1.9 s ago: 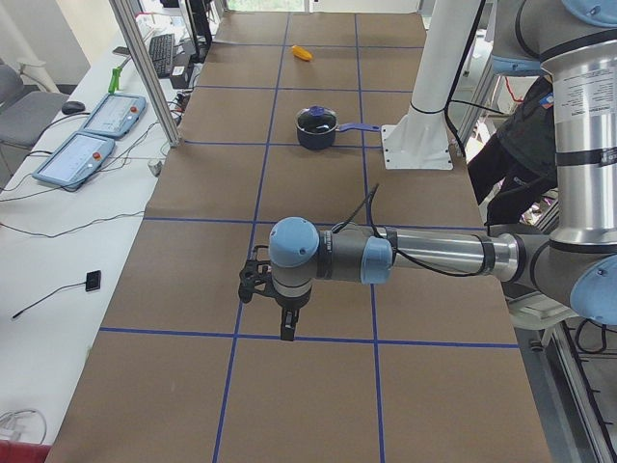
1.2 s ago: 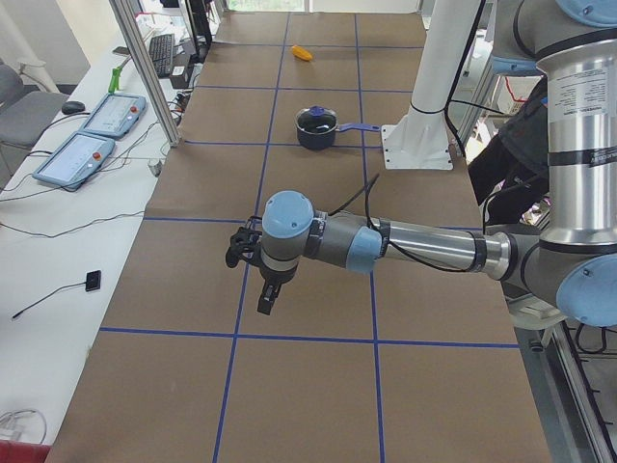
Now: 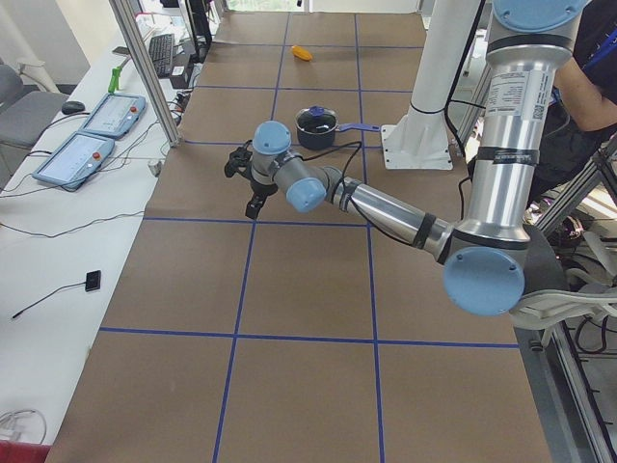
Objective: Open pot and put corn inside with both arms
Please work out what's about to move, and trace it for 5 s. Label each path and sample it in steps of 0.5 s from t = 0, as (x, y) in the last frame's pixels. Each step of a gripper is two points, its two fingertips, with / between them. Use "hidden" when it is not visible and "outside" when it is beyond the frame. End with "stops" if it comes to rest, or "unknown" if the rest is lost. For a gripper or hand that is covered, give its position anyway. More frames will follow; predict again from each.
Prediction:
glass lid with blue knob: (316, 119) (316, 119) (316, 119) (316, 119) (316, 119) (316, 119) (316, 119) (316, 118) (315, 117) (314, 120) (311, 143)
robot's left gripper: (255, 217)/(269, 194) (279, 162)/(284, 142) (314, 129)/(316, 112) (317, 118)/(319, 102) (316, 119)/(318, 105) (318, 121)/(320, 107) (317, 119)/(320, 105) (315, 120)/(319, 106) (314, 119)/(317, 110) (312, 114)/(316, 104) (307, 139)/(314, 129)

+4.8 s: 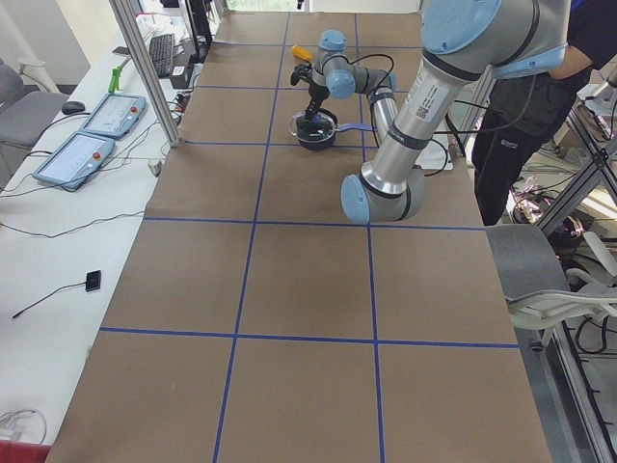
glass lid with blue knob: (311, 125) (309, 177) (306, 220) (303, 259) (299, 297) stops
robot's left gripper: (309, 125)/(315, 115) (304, 172)/(314, 162) (296, 237)/(310, 226) (291, 286)/(306, 274) (290, 293)/(307, 281) (276, 296)/(297, 276) (260, 315)/(276, 285) (260, 329)/(272, 293) (261, 325)/(272, 289) stops
robot's right gripper: (302, 11)/(302, 4) (302, 11)/(302, 4) (302, 11)/(302, 4) (302, 11)/(302, 4) (302, 11)/(302, 4) (302, 11)/(302, 4) (302, 11)/(302, 4) (304, 17)/(305, 10) (301, 36)/(305, 28) (291, 49)/(298, 42) (291, 55)/(297, 47)

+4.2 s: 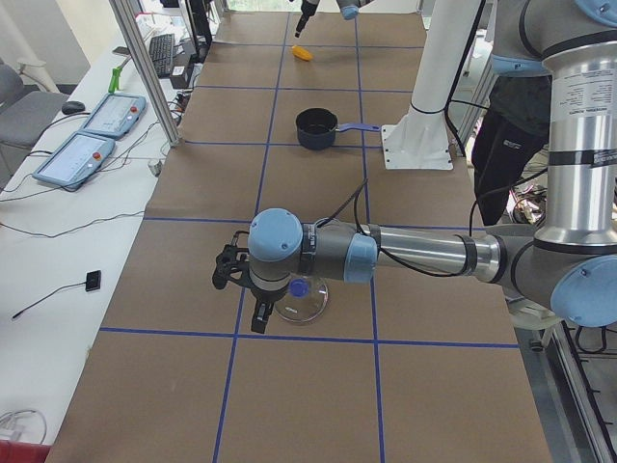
yellow corn cob: (302, 53) (302, 53) (302, 53) (302, 53) (302, 53) (302, 53) (302, 53) (301, 53) (301, 52) (305, 64) (314, 92)
robot's left gripper: (261, 324)/(272, 288) (262, 324)/(273, 288) (262, 323)/(274, 288) (263, 324)/(274, 288) (263, 324)/(274, 289) (263, 325)/(274, 289) (263, 324)/(274, 289) (263, 324)/(274, 289) (270, 333)/(276, 296) stops
robot's right gripper: (298, 41)/(304, 33) (290, 52)/(296, 45) (292, 54)/(298, 47) (293, 54)/(298, 47) (298, 52)/(303, 44) (294, 54)/(299, 46) (295, 57)/(300, 49) (293, 57)/(295, 53) (291, 57)/(292, 54) (293, 63)/(295, 62) (305, 101)/(306, 100)

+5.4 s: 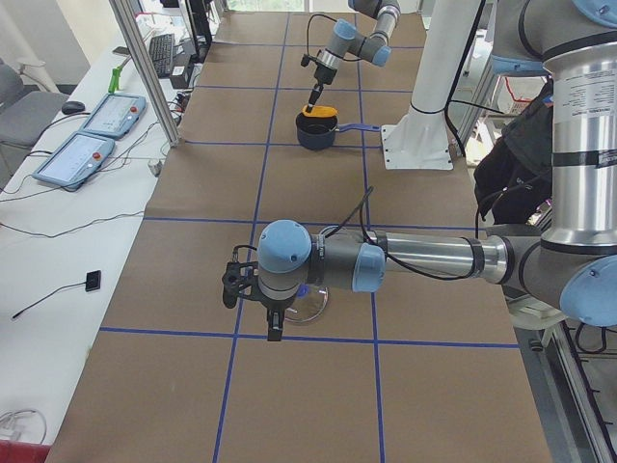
yellow corn cob: (320, 112) (318, 119) (316, 126) (314, 133) stops
robot's left gripper: (273, 332)/(276, 295) (274, 332)/(276, 295) (277, 335)/(279, 298) (278, 337)/(282, 300) (277, 338)/(285, 301) (283, 340)/(290, 304) (292, 349)/(299, 312) stops
robot's right gripper: (309, 115)/(310, 113) (307, 114)/(310, 109) (281, 84)/(286, 78) (271, 37)/(272, 28) (294, 10)/(293, 2) (310, 1)/outside stops

